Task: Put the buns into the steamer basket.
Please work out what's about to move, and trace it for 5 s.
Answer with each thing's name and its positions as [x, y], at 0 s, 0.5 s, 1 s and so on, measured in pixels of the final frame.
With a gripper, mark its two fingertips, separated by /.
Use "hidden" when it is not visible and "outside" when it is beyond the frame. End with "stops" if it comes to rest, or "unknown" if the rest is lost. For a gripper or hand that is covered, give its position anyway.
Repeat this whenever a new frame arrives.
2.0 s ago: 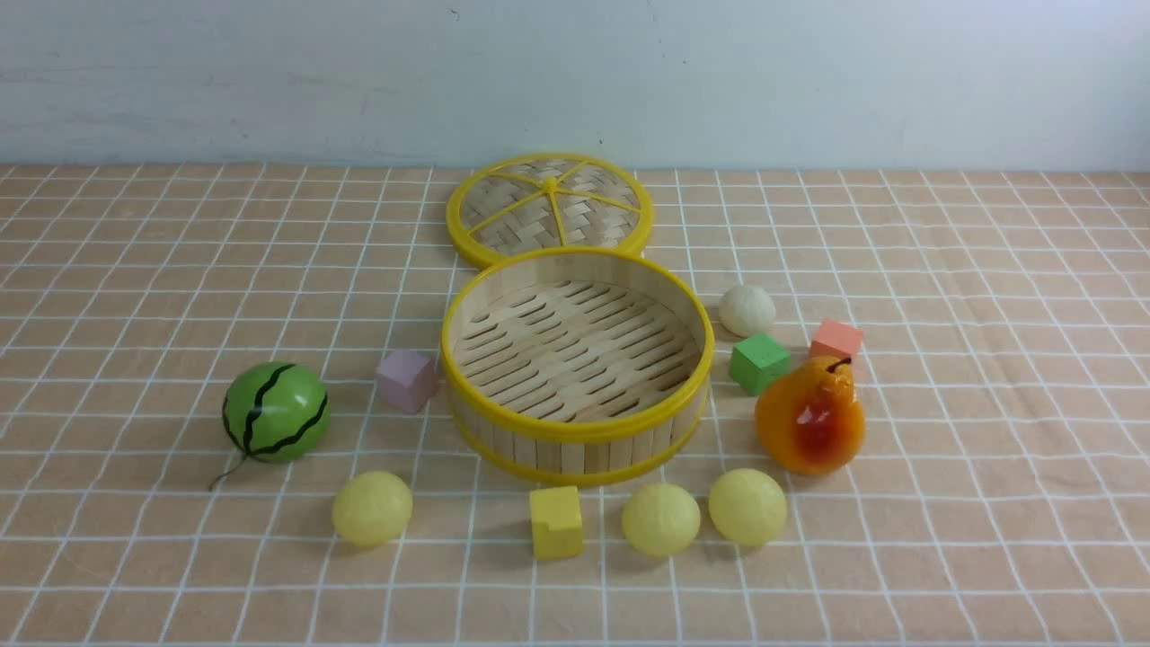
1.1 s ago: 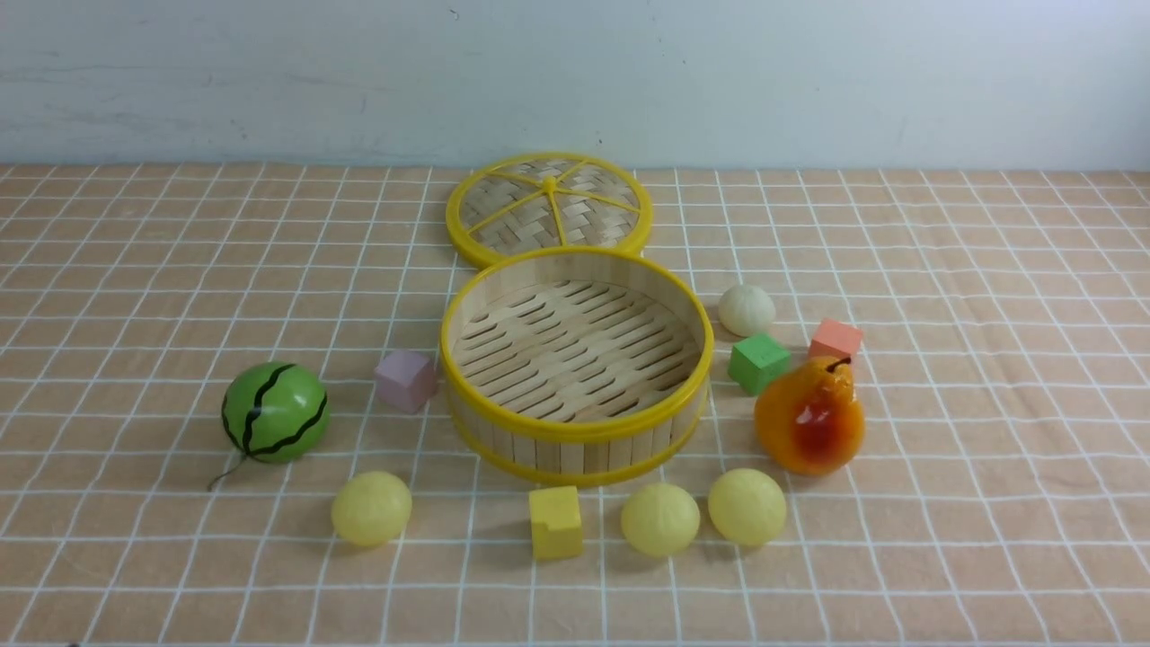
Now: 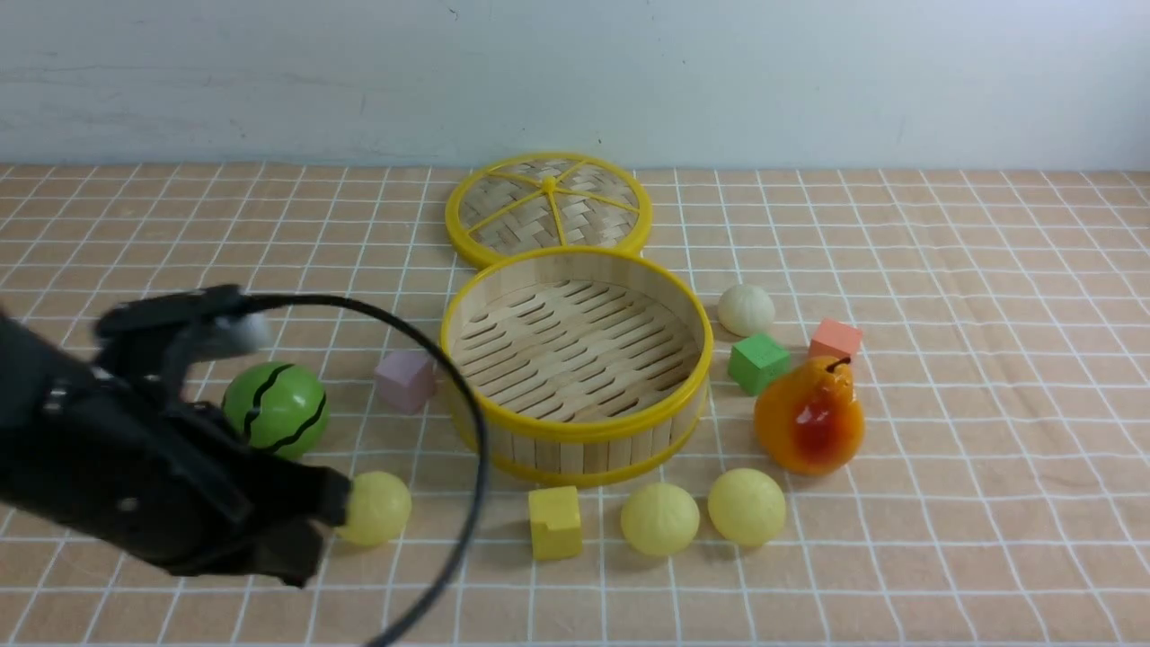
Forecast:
yellow bun: [372, 509] [372, 509] [372, 509] [372, 509] [371, 510] [395, 485] [511, 365] [528, 377] stops
robot's left gripper: [295, 553]/[295, 553] [356, 485]/[372, 489] [367, 473]/[410, 485] [355, 475]/[394, 483] [364, 482]/[401, 491] [367, 494]/[367, 494] [529, 322]/[530, 322] [489, 337]/[552, 356] [369, 318]/[369, 318] [174, 532]/[174, 532] [168, 596]/[168, 596]

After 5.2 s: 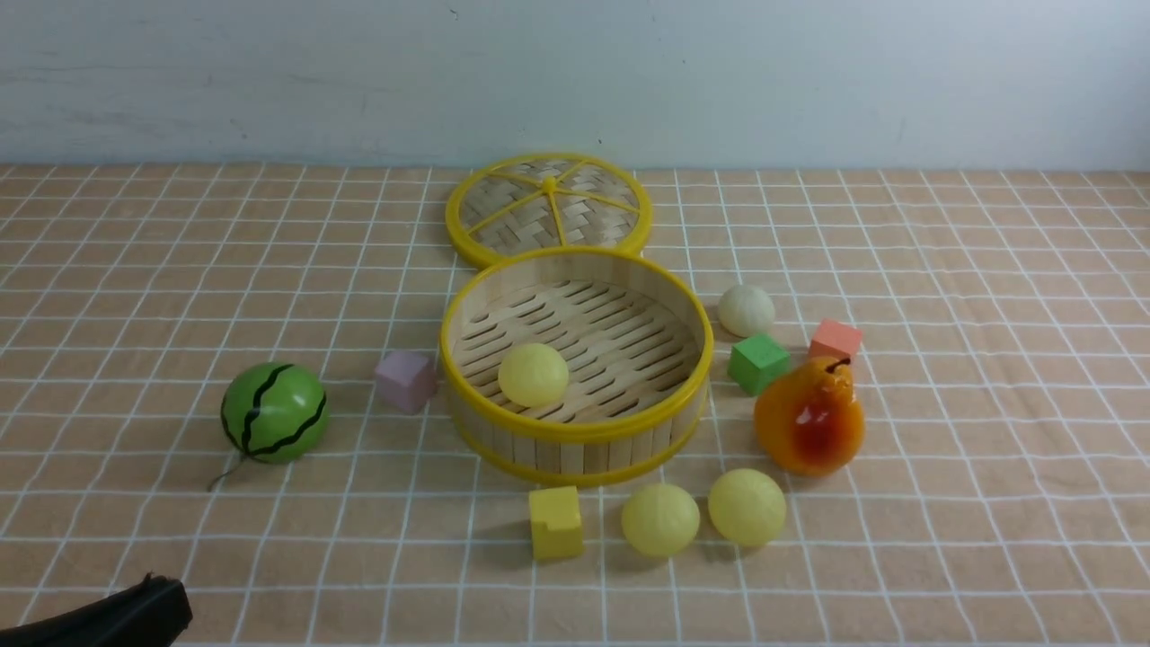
yellow bun: [659, 519] [661, 519] [662, 518] [663, 518] [657, 488] [630, 372] [628, 386] stops
robot's right gripper: outside [981, 578]/[983, 578] [671, 511]/[704, 496] [635, 498]/[675, 482] [659, 495]/[662, 494] [623, 334]/[627, 333] [612, 341]/[672, 326] [810, 444]/[860, 427] [762, 492]/[804, 480] [724, 492]/[763, 480] [718, 508]/[755, 493]

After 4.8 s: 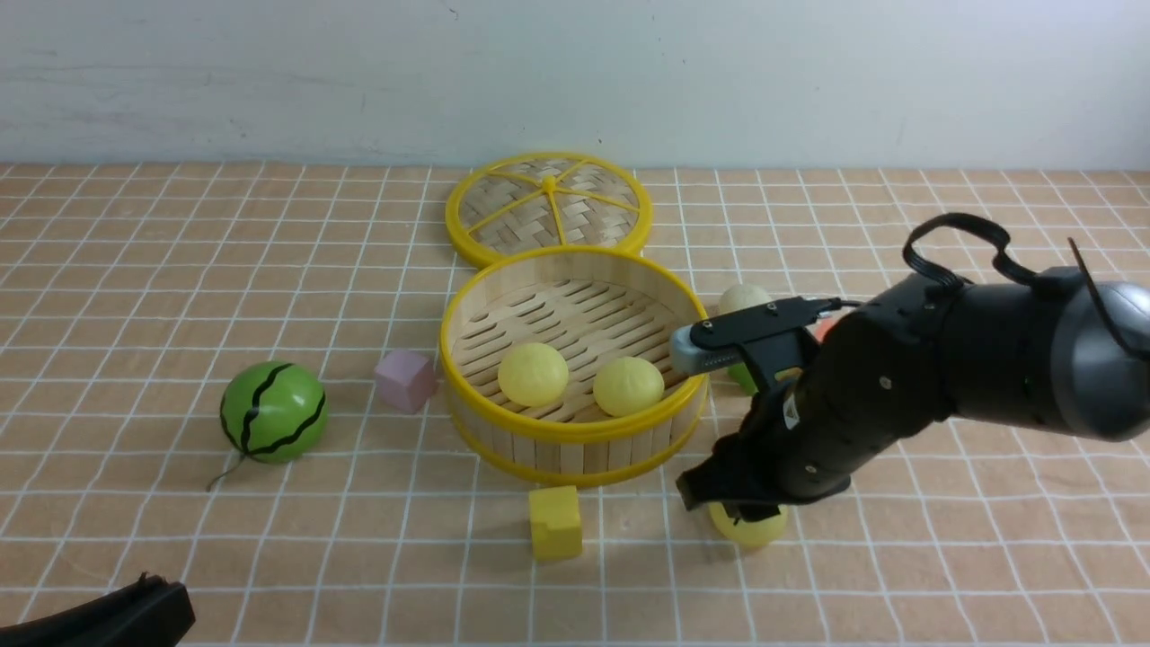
yellow bun: [747, 507] [746, 508] [750, 415] [638, 316] [600, 309] [588, 325] stops
robot's right gripper: [721, 502]/[759, 488] [719, 502]/[745, 492] [756, 425]/[759, 423] [636, 268]/[639, 267] [572, 308]/[625, 286] [812, 284]/[847, 271] [1026, 408]/[1026, 408] [1122, 364]/[1124, 363] outside outside outside

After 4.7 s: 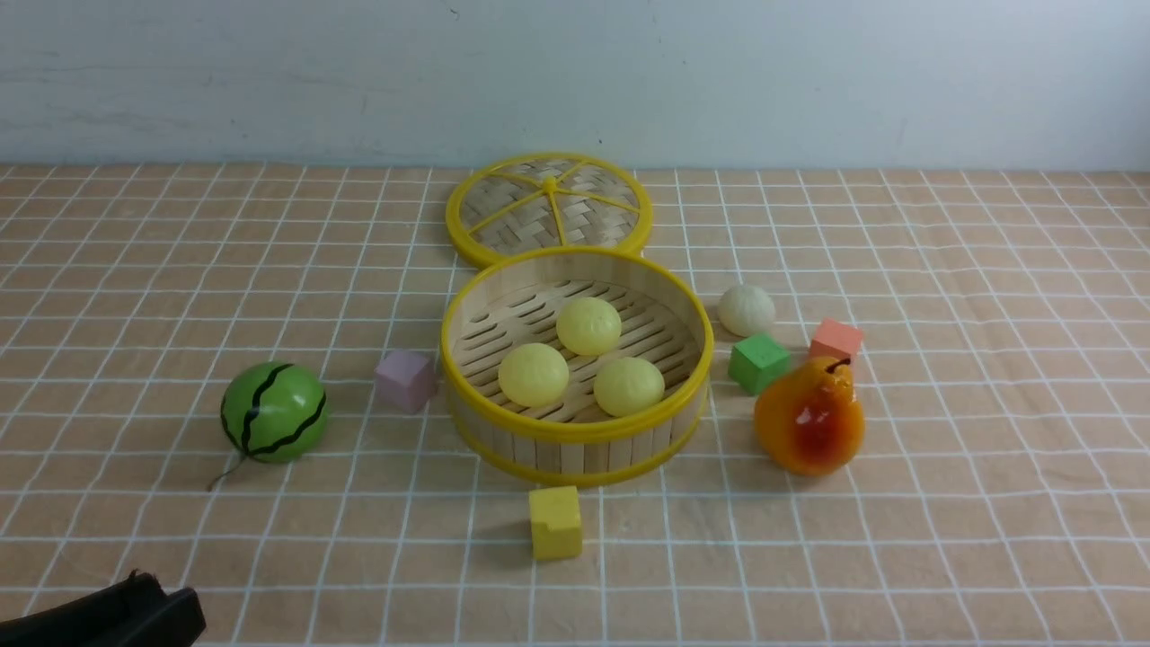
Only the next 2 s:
robot's left gripper: [152, 597]/[189, 612] [138, 575]/[177, 592] outside outside outside

